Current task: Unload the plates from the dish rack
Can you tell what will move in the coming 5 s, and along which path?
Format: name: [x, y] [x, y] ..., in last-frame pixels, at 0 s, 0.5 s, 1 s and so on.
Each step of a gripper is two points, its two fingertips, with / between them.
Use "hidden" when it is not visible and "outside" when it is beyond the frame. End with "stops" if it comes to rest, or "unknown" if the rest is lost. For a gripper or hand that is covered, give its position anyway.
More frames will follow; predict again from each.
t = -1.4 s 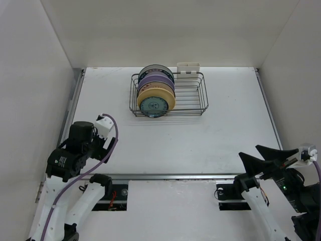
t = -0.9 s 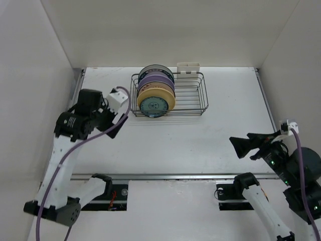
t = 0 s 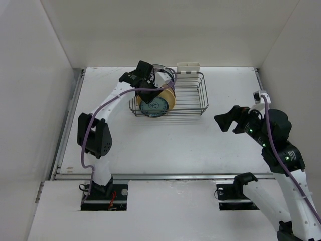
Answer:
small teal patterned plate: [154, 107] [154, 102] [155, 97] [147, 142] [147, 150] [147, 148] stops
plain pale orange plate: [156, 100] [157, 100] [157, 99] [157, 98] [157, 98] [157, 98] [158, 94] [169, 99] [181, 106] [191, 122] [192, 130]
robot's left gripper: [147, 95]/[151, 101] [150, 96]/[151, 97] [144, 84]/[146, 85] [137, 135]/[138, 136] [139, 141]/[140, 143] [135, 135]/[140, 140] [128, 132]/[134, 139] [128, 129]/[136, 135] [120, 107]/[132, 112] [130, 103]/[136, 105] [133, 103]/[136, 103]
robot's right gripper: [215, 116]/[230, 114] [215, 115]/[231, 114] [217, 116]/[232, 115] [212, 112]/[226, 111] [190, 88]/[203, 90] [172, 89]/[184, 85] [173, 91]/[174, 90] [180, 86]/[180, 85] [198, 76]/[198, 76] [207, 137]/[207, 137] [203, 153]/[203, 153]

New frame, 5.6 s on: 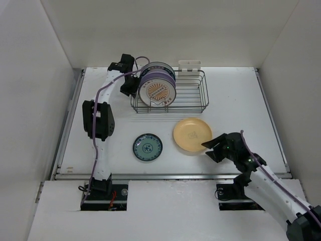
white plate with orange sunburst: [157, 92] [157, 92] [157, 92] [157, 90] [151, 86] [151, 89] [151, 87] stops
robot's left gripper: [130, 96]/[135, 97] [138, 80]/[145, 84] [144, 85]/[146, 87] [142, 85]/[144, 87] [141, 80]/[143, 81] [141, 85]/[142, 85] [140, 79]/[141, 80] [139, 75]/[140, 76] [141, 75]/[142, 76] stops
robot's right gripper: [202, 145]/[206, 152] [204, 145]/[209, 153] [204, 143]/[209, 151] [204, 139]/[210, 146] [206, 135]/[212, 141] [206, 134]/[213, 140] [206, 134]/[213, 141] [207, 134]/[214, 140] [207, 134]/[214, 140] [202, 127]/[212, 133] [169, 66]/[179, 58]

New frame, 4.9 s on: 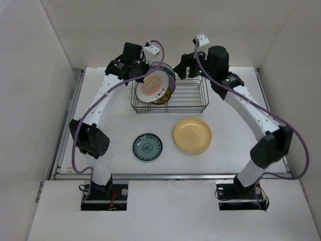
white plate with orange sunburst: [152, 86] [152, 86] [152, 85] [153, 81] [157, 78] [204, 82] [232, 100] [236, 116] [235, 120] stops
robot's left gripper: [143, 76]/[145, 77] [143, 76]/[144, 77] [144, 75]/[146, 75] [147, 75]/[148, 76] [139, 71]/[146, 76] [114, 73]/[130, 79] [118, 87]/[134, 93] [120, 90]/[135, 96] [126, 92]/[140, 101] [126, 94]/[138, 107] [146, 83]/[153, 96]
robot's right gripper: [174, 69]/[186, 64] [162, 79]/[167, 68] [158, 77]/[160, 72] [161, 76]/[161, 75] [166, 70]/[166, 70] [194, 68]/[195, 68] [242, 108]/[242, 109] [242, 126]/[242, 127] [240, 128]/[240, 137] [248, 111]/[249, 128] [241, 84]/[250, 96]

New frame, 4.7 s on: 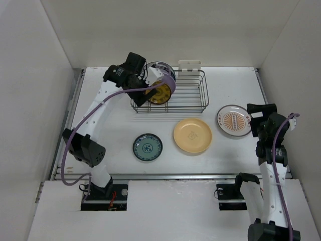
small yellow plate with brown rim: [157, 93] [158, 92] [159, 91] [159, 90] [156, 82] [152, 103] [150, 137] [148, 146] stops
robot's left gripper: [132, 89]/[142, 103] [151, 82]/[158, 94] [153, 83]/[160, 93] [154, 85]/[155, 87] [149, 73]/[151, 75] [144, 107]/[145, 109] [146, 129]/[146, 130] [144, 130]/[146, 139] [132, 91]/[147, 101] [122, 91]/[140, 95] [133, 93]/[138, 94]
robot's right gripper: [249, 104]/[252, 120] [239, 79]/[251, 89] [236, 82]/[249, 88] [225, 81]/[238, 86] [224, 82]/[237, 86] [223, 87]/[236, 90] [222, 89]/[235, 92] [221, 89]/[234, 92] [215, 70]/[228, 76] [205, 83]/[214, 87] [205, 93]/[206, 93]

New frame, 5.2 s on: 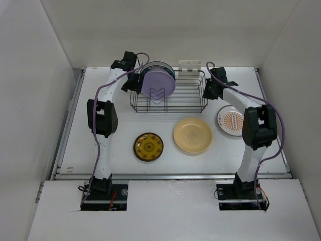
purple plate: [157, 84] [157, 84] [157, 84] [160, 76] [166, 64] [184, 107] [198, 132] [195, 135] stops
robot's left gripper: [129, 92]/[139, 94] [132, 72]/[143, 78] [146, 72]/[153, 80] [148, 72]/[150, 74] [148, 57]/[149, 59] [168, 104]/[169, 105] [184, 124]/[185, 124] [177, 123]/[184, 129] [166, 88]/[179, 99] [145, 58]/[158, 71] [149, 68]/[153, 71]
robot's right gripper: [204, 97]/[205, 97] [204, 97]/[204, 98] [204, 98]/[204, 98] [204, 98]/[205, 98] [204, 98]/[204, 98] [200, 88]/[212, 93] [213, 76]/[227, 82] [216, 78]/[231, 85] [214, 80]/[228, 87] [209, 84]/[223, 90] [208, 84]/[223, 90]

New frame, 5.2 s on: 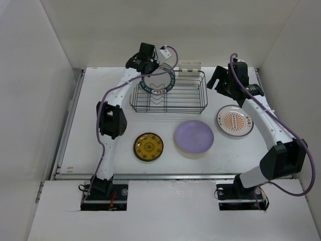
white plate with green lettered rim: [157, 80] [159, 74] [160, 75] [173, 93] [175, 97] [202, 86] [243, 100] [242, 117] [239, 122] stops
robot's left gripper: [149, 69]/[150, 70] [149, 64]/[150, 65] [151, 64]/[152, 65] [161, 80]/[162, 81] [161, 81]/[164, 83] [137, 65]/[157, 71] [126, 65]/[145, 72] [127, 65]/[146, 74] [128, 66]/[147, 75] [130, 67]/[148, 77] [138, 70]/[154, 80]
robot's right gripper: [208, 84]/[223, 90] [203, 84]/[217, 89] [193, 84]/[206, 82] [185, 94]/[195, 92] [187, 95]/[187, 95] [214, 89]/[214, 89] [248, 110]/[249, 111] [247, 123]/[248, 125] [243, 120]/[248, 136] [241, 124]/[246, 139] [244, 122]/[252, 136]

